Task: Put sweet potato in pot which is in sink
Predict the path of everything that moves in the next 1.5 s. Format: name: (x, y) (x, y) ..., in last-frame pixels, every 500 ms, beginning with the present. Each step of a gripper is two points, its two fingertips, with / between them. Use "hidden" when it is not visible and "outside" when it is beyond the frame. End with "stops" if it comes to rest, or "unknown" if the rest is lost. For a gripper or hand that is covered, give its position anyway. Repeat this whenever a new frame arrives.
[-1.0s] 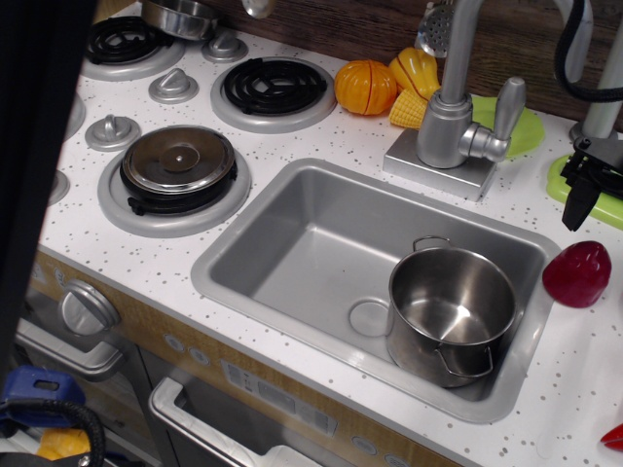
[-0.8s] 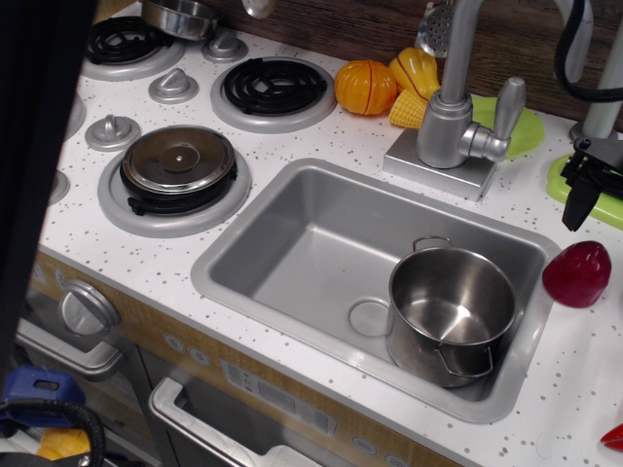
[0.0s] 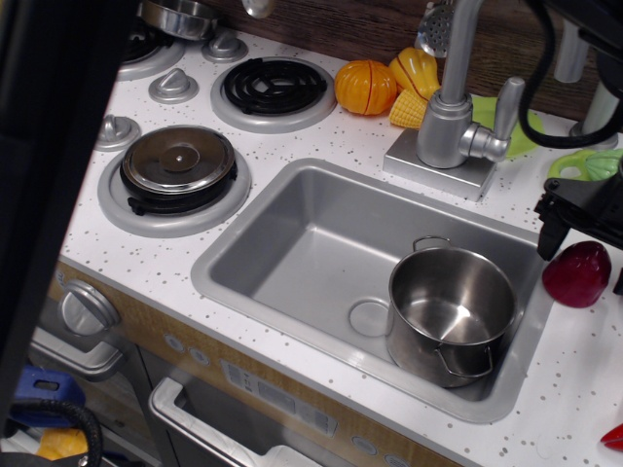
dark red toy sweet potato: (577, 274) (555, 264) (527, 254) (438, 307)
black robot gripper: (545, 258)/(618, 292) (523, 248)/(591, 281) (500, 237)/(561, 271) (431, 257)/(489, 298)

